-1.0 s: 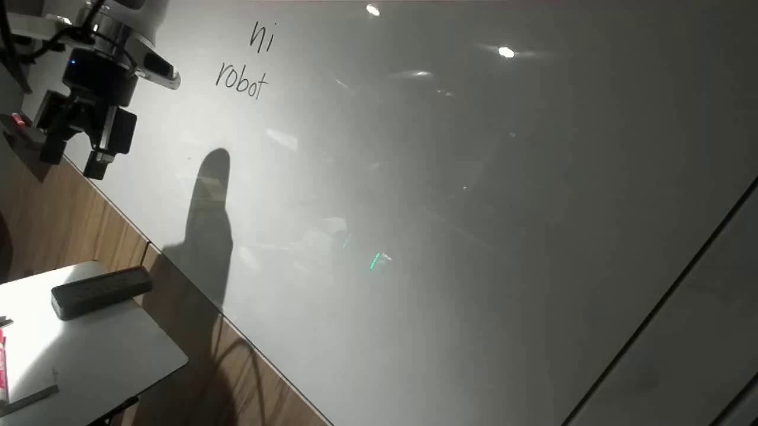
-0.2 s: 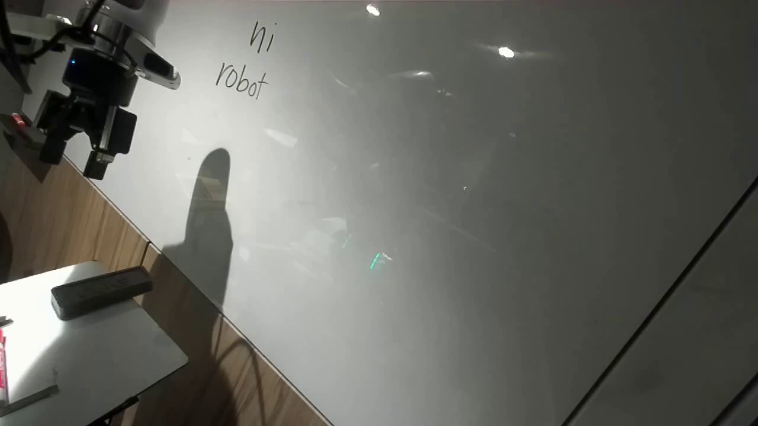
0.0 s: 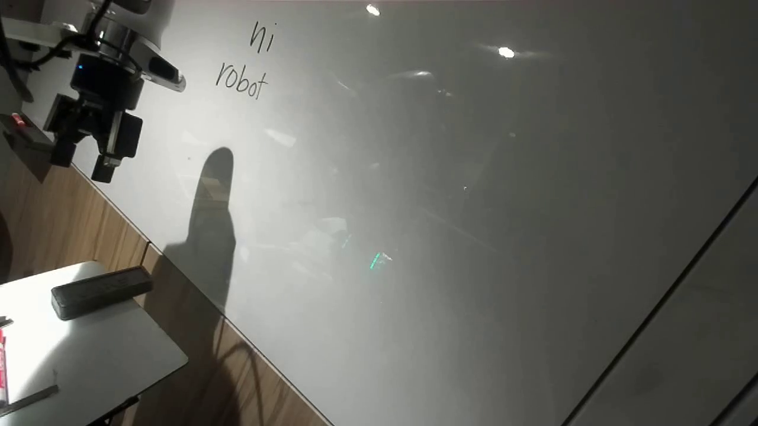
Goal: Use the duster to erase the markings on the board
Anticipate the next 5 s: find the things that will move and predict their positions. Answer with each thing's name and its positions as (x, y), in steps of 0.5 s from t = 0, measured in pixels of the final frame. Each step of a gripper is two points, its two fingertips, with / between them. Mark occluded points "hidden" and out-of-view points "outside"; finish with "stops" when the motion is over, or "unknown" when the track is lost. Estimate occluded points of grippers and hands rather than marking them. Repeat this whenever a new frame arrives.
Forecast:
gripper: (102, 182)/(62, 168) (133, 207)/(107, 192) (117, 245)/(96, 228) (130, 276)/(110, 257) (133, 294)/(114, 274) (134, 295)/(114, 276) (140, 291)/(121, 272) (138, 278)/(117, 255) (137, 287)/(113, 263) (123, 296)/(98, 271) (114, 302)/(95, 281)

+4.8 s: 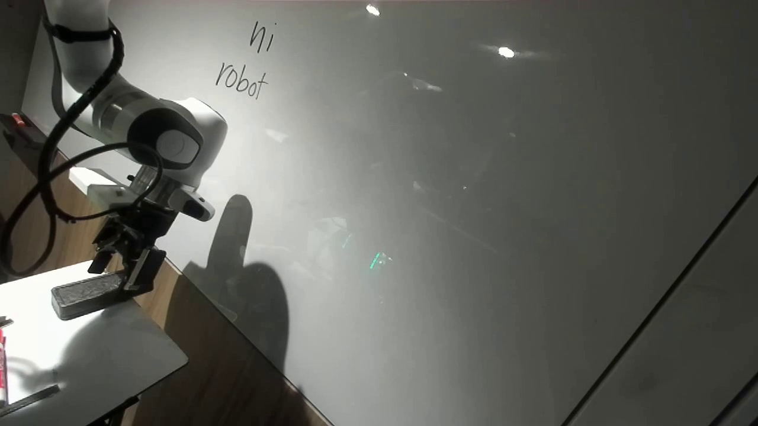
black board duster: (102, 292) (103, 295) (127, 248) (157, 190) (181, 144) (205, 101) (219, 100) (233, 98) (248, 73) (255, 47) (243, 30)
gripper: (119, 301)/(95, 275) (111, 300)/(97, 285) (131, 283)/(117, 269) (162, 193)/(147, 180) (155, 111)/(136, 98) (217, 105)/(200, 95) (232, 111)/(216, 102) (240, 101)/(224, 92) (257, 81)/(241, 73) (260, 60)/(244, 53) (247, 33)/(231, 27)

